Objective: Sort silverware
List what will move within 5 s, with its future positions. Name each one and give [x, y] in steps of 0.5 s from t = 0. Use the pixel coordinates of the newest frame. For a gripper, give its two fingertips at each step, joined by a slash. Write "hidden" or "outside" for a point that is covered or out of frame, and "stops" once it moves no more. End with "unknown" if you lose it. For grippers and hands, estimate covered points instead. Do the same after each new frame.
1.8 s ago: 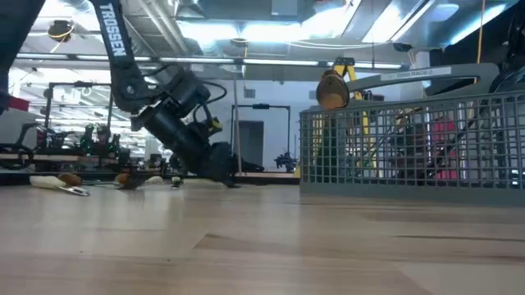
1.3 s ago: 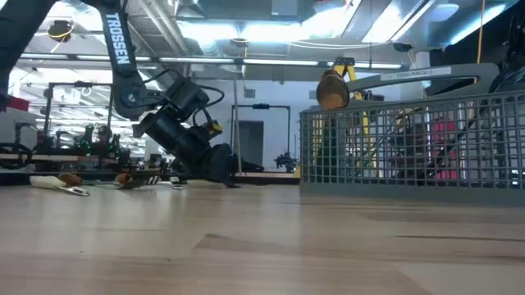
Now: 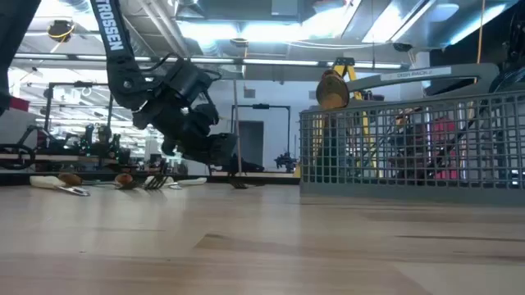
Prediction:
cream-handled knife: [185, 183] [185, 183] [186, 182] [186, 182] [187, 183] [190, 183] stops
dark metal fork: [153, 182] [153, 182] [155, 182] [155, 182] [155, 182] [152, 182] [149, 182] [146, 182] [144, 183] stops
left gripper: [229, 174]/[237, 172] [209, 181]/[219, 178] [230, 175]/[239, 173] [205, 174]/[216, 171] [198, 180]/[208, 178] [196, 183]/[210, 180] [196, 182]/[214, 179] [195, 182]/[217, 178] [198, 181]/[222, 179] [207, 183]/[225, 184] [212, 185]/[220, 185]

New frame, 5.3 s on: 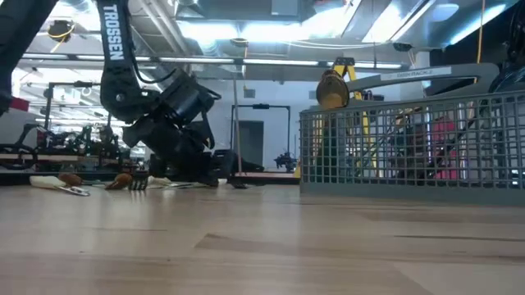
cream-handled knife: [194, 184] [212, 168] hidden hidden hidden hidden hidden hidden hidden hidden hidden
left gripper: [213, 185]/[219, 185] [225, 170]/[232, 169] outside outside outside outside outside outside outside outside outside

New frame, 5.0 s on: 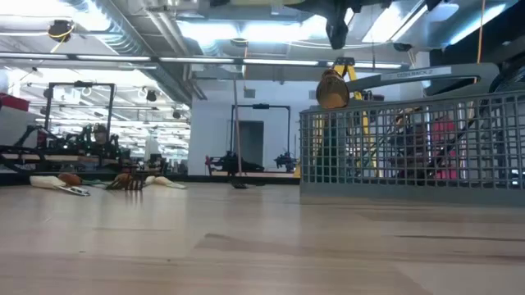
cream-handled knife: hidden hidden hidden hidden hidden hidden hidden [505, 43] [487, 28] [484, 12] hidden
left gripper: outside outside outside outside outside outside outside outside outside [300, 20]/[315, 11] [288, 63]/[306, 46]

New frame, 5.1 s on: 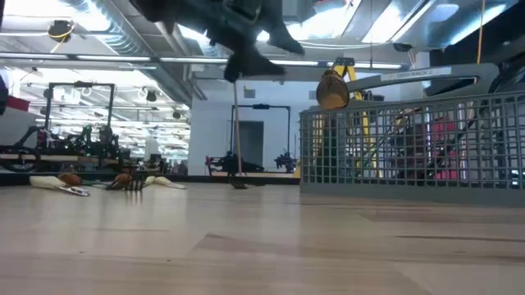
cream-handled knife: hidden hidden hidden [523, 90] [492, 86] [435, 92] [423, 94] [424, 93] [425, 92] [432, 94] [439, 96]
gray cutlery basket: [422, 143] [422, 143] [421, 143] [415, 143] [392, 140] [346, 137] [337, 136] [337, 137] [338, 137] [343, 139] [349, 140]
left gripper: [285, 72]/[304, 52] [302, 102]/[325, 88] [300, 122]/[323, 111] [296, 125]/[311, 119] [284, 122]/[294, 118] [255, 112]/[264, 109] [249, 110]/[258, 108] [249, 110]/[258, 108] [249, 111]/[258, 108] [253, 110]/[265, 106] [257, 109]/[272, 105]

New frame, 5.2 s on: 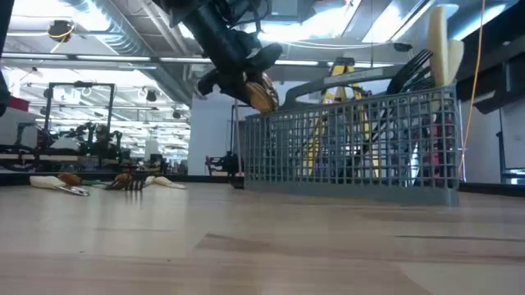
cream-handled knife: [441, 97] [441, 97] [441, 97] [473, 88] stops
gray cutlery basket: [351, 141] [351, 141] [351, 141] [371, 139] stops
black fork: [244, 185] [244, 185] [244, 185] [244, 185] [244, 185] [239, 172] [230, 149] [223, 131] hidden hidden [370, 9]
left gripper: [259, 109]/[275, 104] [242, 122]/[264, 119] [234, 148]/[256, 145] [249, 176]/[267, 171] [247, 183]/[259, 179] [241, 174]/[250, 172] [234, 153]/[241, 151] [227, 136]/[234, 134] outside outside [348, 9]/[355, 4]

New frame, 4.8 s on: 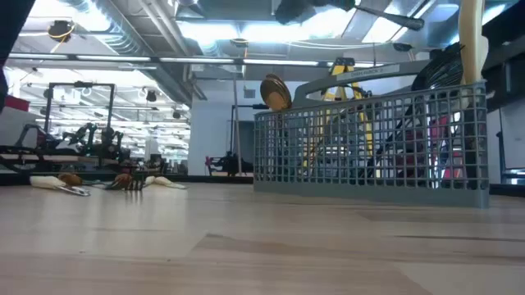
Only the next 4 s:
black fork: [369, 11] [371, 7] [365, 11] [365, 11] [370, 6] [394, 2] hidden hidden hidden
right gripper: outside outside [354, 5]/[382, 2] [352, 12]/[369, 9] [353, 9]/[364, 5] outside outside outside outside

